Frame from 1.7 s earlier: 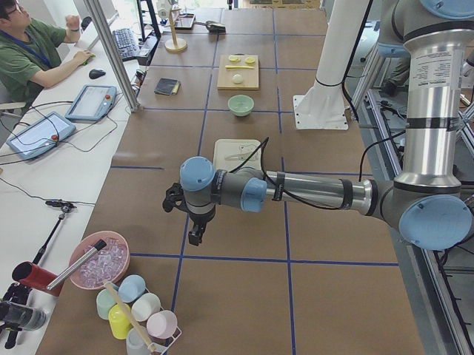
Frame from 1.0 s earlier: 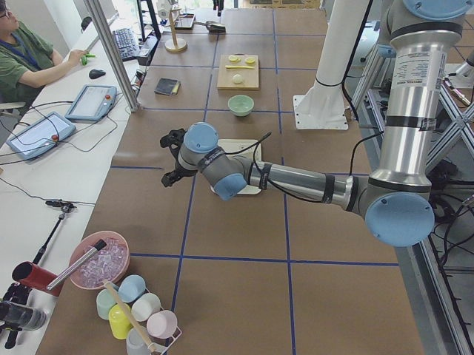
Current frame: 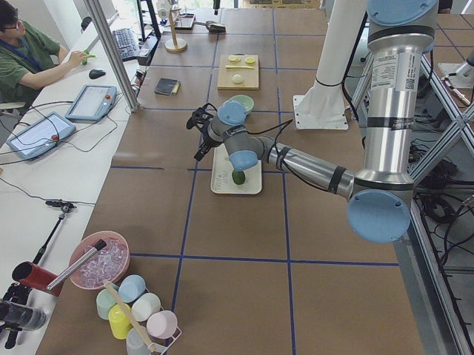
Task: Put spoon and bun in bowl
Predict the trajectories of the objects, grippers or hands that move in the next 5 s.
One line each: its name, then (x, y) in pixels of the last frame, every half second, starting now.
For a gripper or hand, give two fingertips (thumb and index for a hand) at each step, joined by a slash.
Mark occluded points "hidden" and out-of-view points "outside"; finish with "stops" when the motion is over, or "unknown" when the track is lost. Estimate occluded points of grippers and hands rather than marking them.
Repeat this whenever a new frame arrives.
white spoon: hidden hidden (238, 156) (238, 156) (238, 156) (238, 154) (239, 143) (240, 124) (240, 105) stops
hand in image (person's right) on the left: (81, 53)/(90, 55) (81, 54)/(88, 57) (80, 55)/(86, 60) (76, 60)/(81, 65) (71, 65)/(76, 71) (67, 61)/(73, 66) (68, 56)/(75, 59) (75, 56)/(81, 60) (81, 56)/(87, 60) stops
hand in image (person's left) on the right: outside outside outside outside outside outside (52, 60)/(47, 63) (59, 61)/(54, 64) (66, 62)/(60, 66) stops
robot's left gripper: (198, 157)/(210, 141) (220, 167)/(224, 151) (229, 158)/(230, 144) (233, 159)/(234, 148) (234, 160)/(234, 151) (234, 157)/(234, 154) (234, 143)/(234, 141) (232, 110)/(232, 108) (237, 103)/(236, 101) (239, 108)/(237, 105) (237, 110)/(235, 98)

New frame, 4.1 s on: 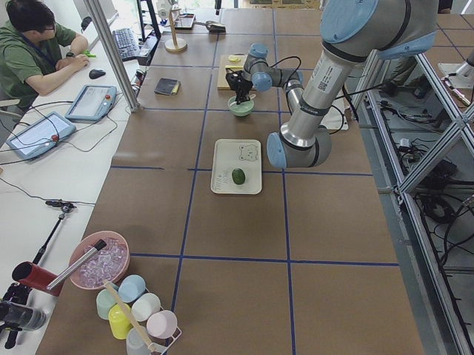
white spoon: (241, 101) (239, 103) (237, 106) stops
robot's left gripper: (238, 105)/(237, 102) (239, 109)/(237, 103) (234, 111)/(233, 98) (202, 127)/(211, 115) (172, 188)/(189, 172) (190, 259)/(201, 233) (199, 266)/(207, 239) (198, 266)/(207, 239) (198, 265)/(207, 238) stops
robot's right gripper: (217, 17)/(216, 11) (218, 17)/(217, 11) (218, 16)/(216, 10) (218, 13)/(215, 8) (220, 18)/(217, 14) (224, 36)/(221, 31) (232, 68)/(229, 60) (237, 83)/(235, 75) (239, 84)/(236, 77) (238, 82)/(237, 80) (236, 82)/(236, 80)

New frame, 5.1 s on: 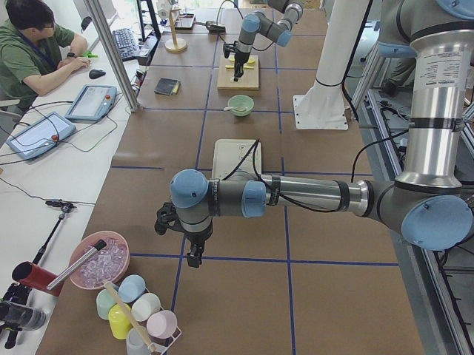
white round bun: (237, 78) (239, 88) (241, 98) (242, 106) stops
hand in image (person's right) on the left: (84, 58)/(90, 61) (85, 58)/(90, 61) (86, 58)/(91, 60) (86, 58)/(90, 59) (83, 58)/(87, 56) (81, 57)/(84, 54) stops
robot's right gripper: (235, 83)/(235, 81) (235, 96)/(235, 94) (242, 106)/(241, 101) (242, 108)/(241, 96) (237, 103)/(236, 91) (219, 74)/(216, 64) (207, 30)/(201, 22) (220, 8)/(216, 1) (233, 5)/outside (236, 7)/(234, 1) (234, 9)/(232, 3)

